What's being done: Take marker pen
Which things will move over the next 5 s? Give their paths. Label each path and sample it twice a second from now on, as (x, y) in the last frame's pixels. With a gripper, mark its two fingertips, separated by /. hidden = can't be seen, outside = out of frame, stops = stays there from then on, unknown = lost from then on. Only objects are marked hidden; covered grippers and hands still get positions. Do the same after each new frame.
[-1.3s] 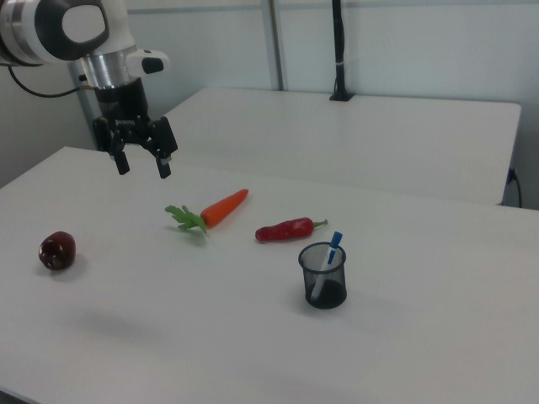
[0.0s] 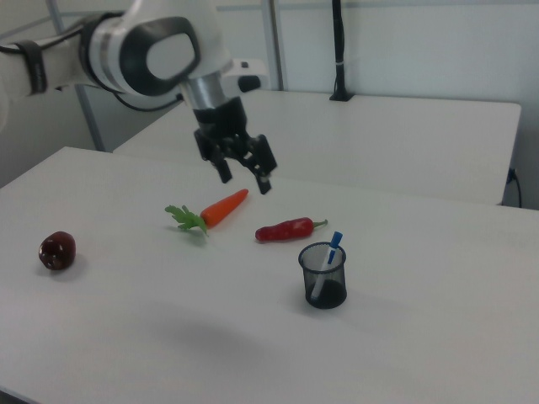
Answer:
blue and white marker pen: (326, 266) (326, 266) (326, 266) (326, 266) (331, 252) (336, 239) (314, 225) (273, 212) (233, 229) (193, 257) (166, 277)
gripper: (264, 190)/(229, 180) (327, 218)/(292, 206) (344, 238)/(318, 228) (346, 245)/(332, 239) (344, 242)/(337, 239) (348, 223)/(341, 220) (345, 185)/(338, 183) (302, 175)/(296, 172) (217, 194)/(210, 192) (178, 228)/(171, 226) (187, 257)/(181, 255)

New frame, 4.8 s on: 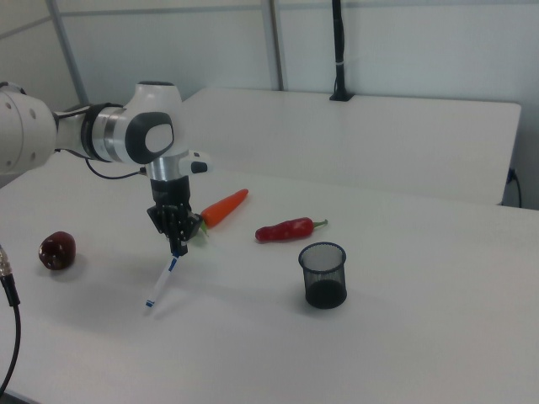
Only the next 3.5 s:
blue and white marker pen: (165, 276) (169, 279) (173, 282) stops
gripper: (183, 253)/(177, 251) (193, 258)/(184, 255) (200, 247)/(172, 238) (174, 200)/(143, 193) (159, 170)/(123, 163) (172, 167)/(133, 161) (175, 169)/(136, 163) unknown

